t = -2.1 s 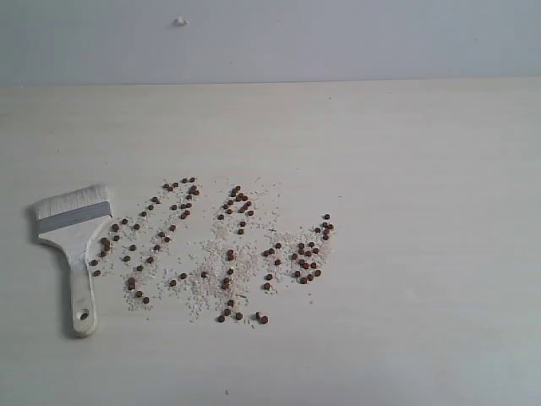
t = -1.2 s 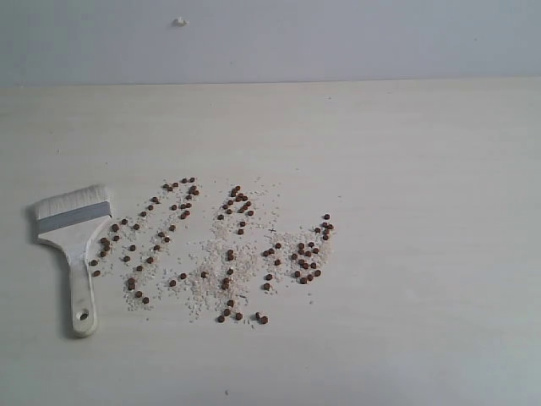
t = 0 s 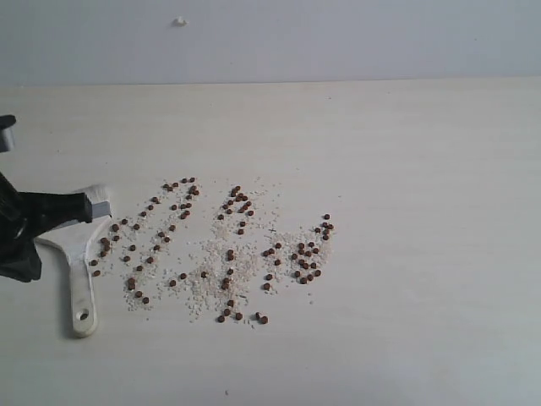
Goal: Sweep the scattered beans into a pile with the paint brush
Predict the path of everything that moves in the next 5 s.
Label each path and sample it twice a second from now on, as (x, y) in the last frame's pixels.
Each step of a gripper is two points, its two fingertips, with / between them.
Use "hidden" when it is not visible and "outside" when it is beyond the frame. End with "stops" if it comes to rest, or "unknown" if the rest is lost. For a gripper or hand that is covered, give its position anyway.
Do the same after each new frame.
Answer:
robot's left gripper: (2, 266)/(2, 266) (28, 279)/(62, 264) (15, 283)/(78, 256) (13, 282)/(76, 256) (24, 295)/(85, 271) (24, 303)/(85, 279) (23, 305)/(83, 279) (20, 306)/(81, 281) (19, 314)/(79, 289) (36, 306)/(66, 294) (30, 298)/(60, 290)

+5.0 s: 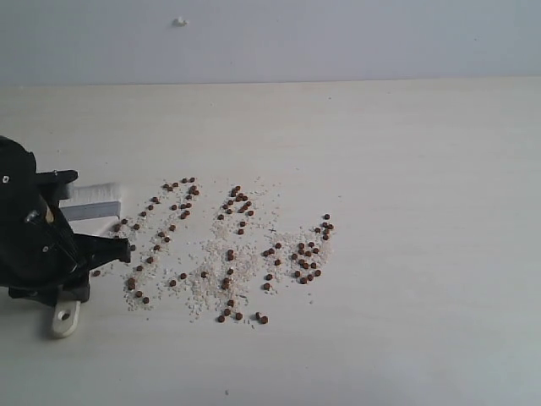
white paint brush: (79, 243) (81, 215) (84, 189) (97, 172) (109, 155) (116, 145) stops
robot's left gripper: (30, 298)/(60, 290) (19, 240)/(50, 234) outside/(31, 191) (23, 141)/(53, 143) (33, 122)/(62, 125) (31, 99)/(60, 102) (34, 92)/(63, 96) (34, 91)/(63, 95) stops
robot's right gripper: outside outside outside outside outside outside (222, 141)/(232, 122) (96, 151)/(113, 115) (102, 139)/(125, 109) (76, 133)/(99, 100) (78, 126)/(102, 98)

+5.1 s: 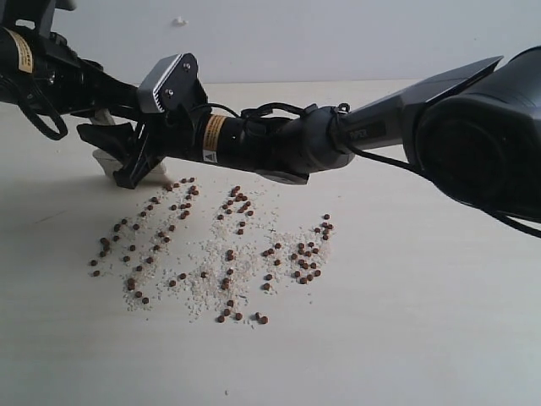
white paint brush: (117, 147) (116, 146) (115, 145) (115, 146) (113, 149) (108, 151) (98, 132) (111, 87) (172, 52) (269, 59) (390, 93)
robot's left gripper: (38, 92)/(67, 95) (36, 91)/(65, 95) (35, 88)/(64, 92) (35, 88)/(63, 91) (33, 91)/(62, 95) (36, 88)/(64, 92) outside/(67, 37) outside outside outside outside
robot's right gripper: (81, 130)/(104, 103) (95, 147)/(117, 120) (91, 142)/(113, 115) (90, 138)/(112, 111) (82, 124)/(94, 109) (85, 119)/(92, 110) (83, 103)/(88, 96) (57, 32)/(62, 24) outside outside (363, 9)/outside

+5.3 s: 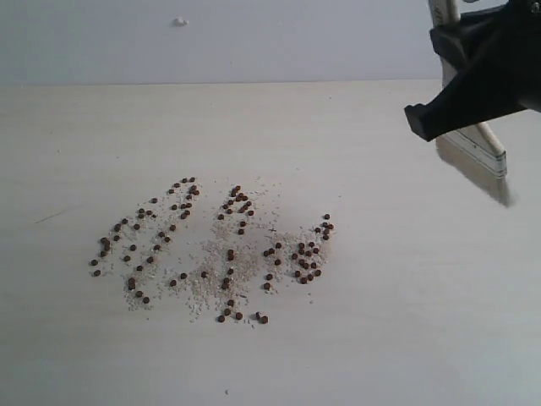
white paint brush: (463, 114) (511, 129) (451, 80) (426, 128) (401, 176) (495, 176) (432, 161) (403, 176) (320, 185) (266, 188) (285, 211)
brown beans and white grains: (215, 250) (215, 250) (215, 250) (215, 250) (215, 250) (215, 250) (215, 250) (215, 250) (212, 250) (205, 251) (201, 251)
robot's right gripper: (437, 34)/(449, 26) (501, 41)/(515, 38) (413, 12)/(423, 5) (308, 119)/(313, 111) (394, 131)/(404, 121) (514, 114)/(526, 111) (431, 106)/(442, 102) (399, 119)/(410, 116) (302, 131)/(312, 129) (234, 109)/(244, 106) (340, 148)/(350, 144)

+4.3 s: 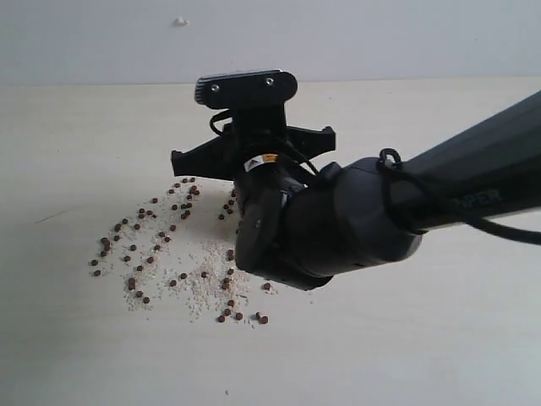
white paint brush: (258, 179) (277, 202) (285, 220) (244, 206) (226, 152) (252, 114) (234, 148) (222, 148) (210, 148) (189, 143) (173, 151)
brown beans and white grains: (207, 250) (203, 251) (198, 252) (192, 253) (191, 253) (191, 253) (191, 253) (191, 255) stops
robot's right gripper: (238, 122)/(248, 120) (310, 98)/(320, 94) (297, 171)/(307, 169) (245, 156)/(255, 156) (219, 87)/(229, 81) (214, 88)/(220, 79) (206, 123)/(210, 116) (185, 163)/(187, 156) (181, 113)/(184, 105) (176, 98)/(178, 89) (153, 136)/(153, 128)

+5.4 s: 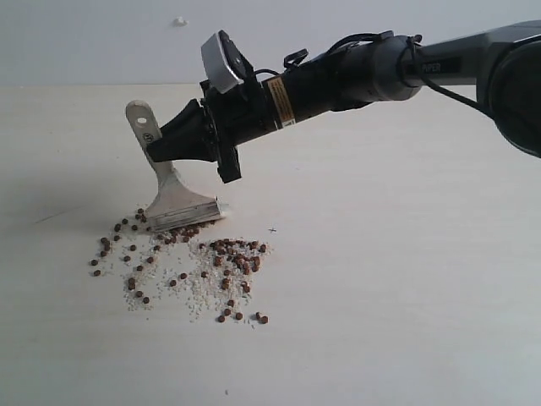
white paint brush: (172, 186) (127, 170) (91, 164) (94, 197) (107, 204) (86, 146) (97, 137) (118, 144) (227, 156) (107, 204) (35, 233)
robot's right gripper: (152, 158)/(152, 151) (148, 127)/(148, 121) (60, 146)/(59, 136) (61, 172)/(60, 163) (74, 157)/(76, 152) (44, 89)/(47, 84) outside (93, 77)/(103, 76) (213, 84)/(224, 84) (67, 116)/(82, 114) outside/(12, 169)

